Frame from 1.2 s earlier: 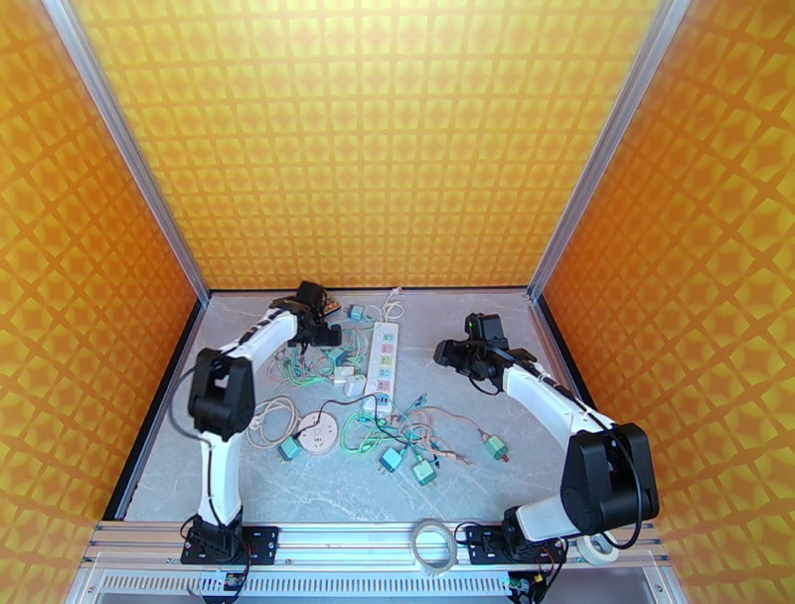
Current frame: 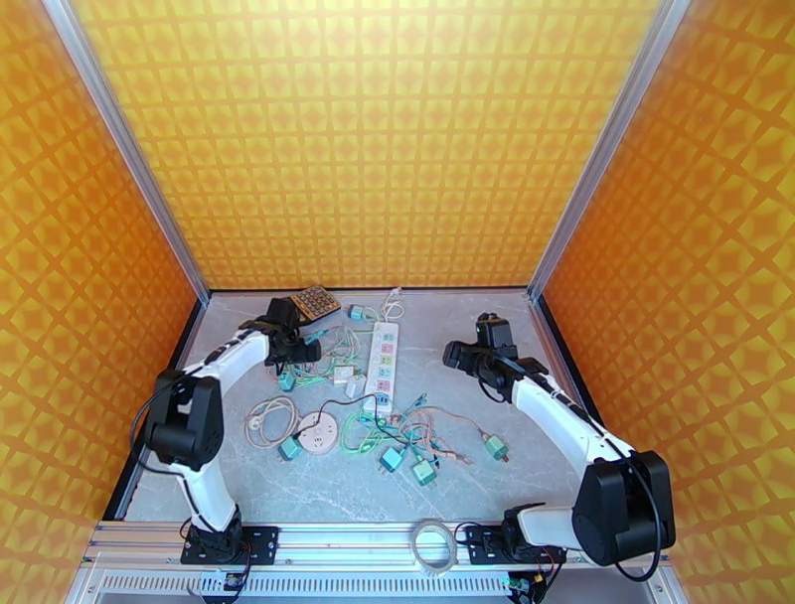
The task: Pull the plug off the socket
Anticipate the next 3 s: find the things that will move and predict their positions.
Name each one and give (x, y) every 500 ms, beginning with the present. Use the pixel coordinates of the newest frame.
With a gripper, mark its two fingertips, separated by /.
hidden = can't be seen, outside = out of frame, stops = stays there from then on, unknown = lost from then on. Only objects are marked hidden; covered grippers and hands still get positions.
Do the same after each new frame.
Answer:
teal charger plug: (286, 382) (300, 384) (310, 382) stops
left gripper: (284, 369)/(302, 367) (298, 370)/(316, 368) (278, 356)/(308, 353) (231, 352)/(270, 345) (220, 374)/(265, 368) (223, 369)/(270, 362) (222, 367)/(270, 360)
right gripper: (446, 363)/(466, 353) (446, 366)/(466, 356) (448, 368)/(473, 359) (456, 370)/(492, 366) (462, 368)/(511, 373) stops

